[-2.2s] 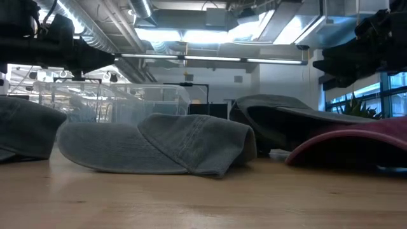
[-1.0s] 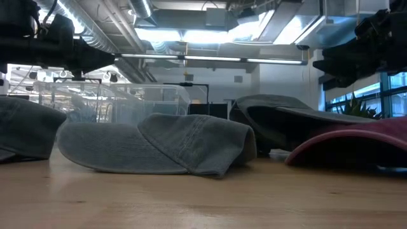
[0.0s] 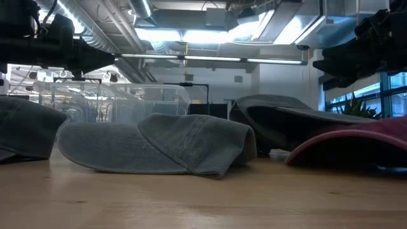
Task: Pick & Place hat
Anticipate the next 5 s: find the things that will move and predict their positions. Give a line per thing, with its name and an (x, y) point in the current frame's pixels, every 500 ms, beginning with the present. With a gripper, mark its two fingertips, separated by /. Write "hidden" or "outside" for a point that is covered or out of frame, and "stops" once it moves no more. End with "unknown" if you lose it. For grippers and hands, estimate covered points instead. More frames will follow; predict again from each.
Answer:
robot's left gripper: (115, 62)/(115, 59) (115, 62)/(115, 59) (115, 62)/(115, 59) (115, 62)/(115, 59) (115, 62)/(115, 58) (115, 56)/(111, 48) (114, 64)/(107, 49) (112, 68)/(107, 59) (76, 85)/(66, 73) (9, 138)/outside (21, 158)/(5, 161)
robot's right gripper: (324, 54)/(314, 64) (324, 54)/(314, 64) (324, 54)/(314, 64) (324, 53)/(314, 64) (324, 54)/(314, 64) (324, 54)/(314, 64) (324, 54)/(314, 64) (317, 58)/(312, 65) stops

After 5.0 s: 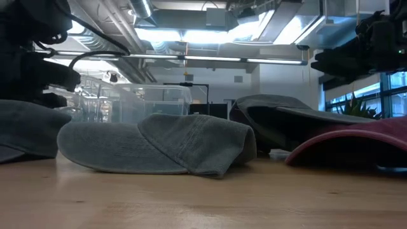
dark grey baseball cap: (25, 131) (27, 131) (46, 99) (116, 24) (111, 41) (106, 45) (104, 58) (103, 73) (100, 88) (94, 101) (90, 106)
grey baseball cap: (160, 146) (160, 146) (196, 136) (201, 144) stops
robot's left gripper: (21, 158)/(5, 161) (8, 154)/(7, 154) (69, 22)/(69, 22) outside (116, 4)/(116, 4) (113, 8)/(113, 8) (106, 27)/(106, 27) (122, 47)/(122, 47) (114, 66)/(114, 66) (106, 74)/(106, 74) (95, 80)/(95, 81)

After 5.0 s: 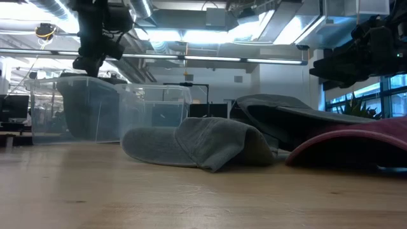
grey baseball cap: (201, 144) (201, 144) (201, 144) (201, 144) (201, 144) (201, 144) (201, 144) (200, 144) (197, 143) (191, 120) (191, 37)
grey visor: (294, 123) (294, 123) (294, 123) (294, 123) (294, 123) (294, 123) (294, 123) (294, 123) (294, 123) (285, 122) (249, 120)
maroon visor: (357, 144) (357, 144) (357, 144) (357, 144) (357, 144) (357, 144) (357, 144) (357, 144) (357, 144) (355, 144) (340, 144)
robot's left gripper: (95, 80)/(95, 81) (95, 82)/(94, 84) (100, 70)/(99, 77) (114, 57)/(119, 59) (155, 28)/(152, 16) (170, 38)/(164, 25) (218, 76)/(216, 67) (219, 130)/(221, 132) (219, 132)/(220, 133) (213, 94)/(213, 94) outside
robot's right gripper: (314, 66)/(310, 72) (314, 66)/(310, 72) (314, 66)/(310, 72) (314, 66)/(310, 72) (315, 65)/(310, 72) (314, 65)/(310, 72) (314, 65)/(310, 72) (314, 65)/(310, 72) (314, 65)/(310, 72) (314, 64)/(310, 72) (324, 21)/(315, 33)

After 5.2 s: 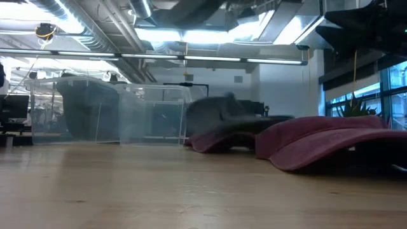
grey baseball cap: (191, 3) (237, 14) (240, 7) (237, 5) (233, 24) (231, 47) (236, 58) (226, 46) (191, 37) (185, 37) (180, 37)
robot's left gripper: outside outside outside outside (219, 0)/(219, 0) (212, 20)/(212, 20) (200, 8)/(203, 6) outside outside (189, 5)/outside (188, 9)/outside
robot's right gripper: (325, 17)/(316, 29) (317, 9)/(307, 21) (276, 1)/(271, 10) (255, 2)/(255, 4) (254, 19)/(254, 21) (258, 45)/(258, 46) (265, 51)/(264, 52) (268, 40)/(266, 41) (230, 21)/(228, 22) (217, 22)/(216, 22) (219, 20)/(217, 21)

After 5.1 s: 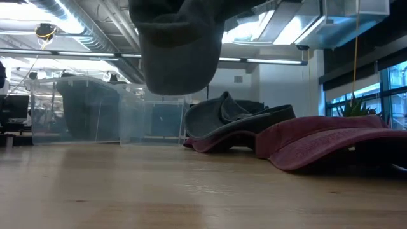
grey baseball cap: (179, 37) (187, 42) (162, 41) (123, 35) (96, 36) (92, 64) (93, 86) (89, 96) (88, 98) stops
robot's left gripper: (189, 13)/(185, 2) (185, 10)/(185, 8) outside outside (110, 7)/(110, 7) (111, 40)/(111, 40) (105, 62)/(106, 62) (97, 73)/(97, 74) (95, 70)/(97, 73) (91, 60)/(95, 69) (91, 50)/(97, 59)
robot's right gripper: (218, 20)/(217, 20) (219, 19)/(216, 20) (258, 31)/(249, 35) (278, 38)/(272, 41) (279, 41)/(273, 44) (277, 42)/(272, 45) (277, 42)/(272, 45) (278, 42)/(272, 46) (278, 42)/(272, 45) (279, 44)/(276, 51) (280, 45)/(279, 53)

